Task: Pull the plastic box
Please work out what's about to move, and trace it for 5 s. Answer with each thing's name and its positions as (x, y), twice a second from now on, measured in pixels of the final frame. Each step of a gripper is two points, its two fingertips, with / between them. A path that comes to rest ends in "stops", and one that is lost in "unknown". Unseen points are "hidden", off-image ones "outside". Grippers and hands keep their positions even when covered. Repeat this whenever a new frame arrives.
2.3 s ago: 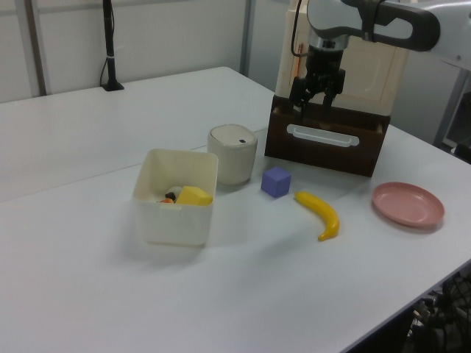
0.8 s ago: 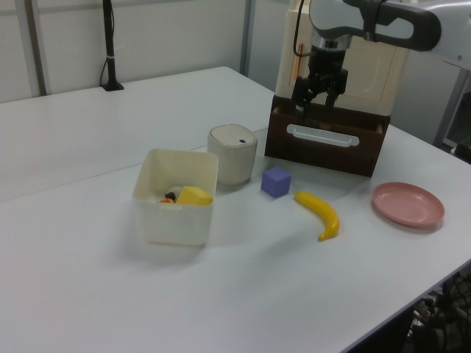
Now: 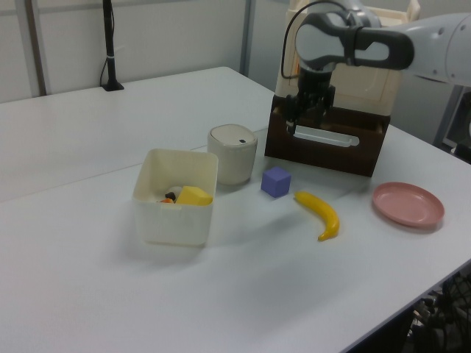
white plastic box: (176, 196) (176, 196) (176, 196) (176, 196) (176, 196) (176, 196) (176, 196) (176, 196) (176, 196) (192, 197) (198, 199)
gripper: (317, 123)/(293, 132) (309, 141)/(286, 152) (290, 166)/(268, 177) (285, 172)/(264, 183) (281, 165)/(260, 176) (258, 145)/(237, 157) (214, 142)/(194, 156) (193, 168)/(177, 187) (204, 179)/(196, 201) (228, 171)/(225, 192) (231, 159)/(226, 178)

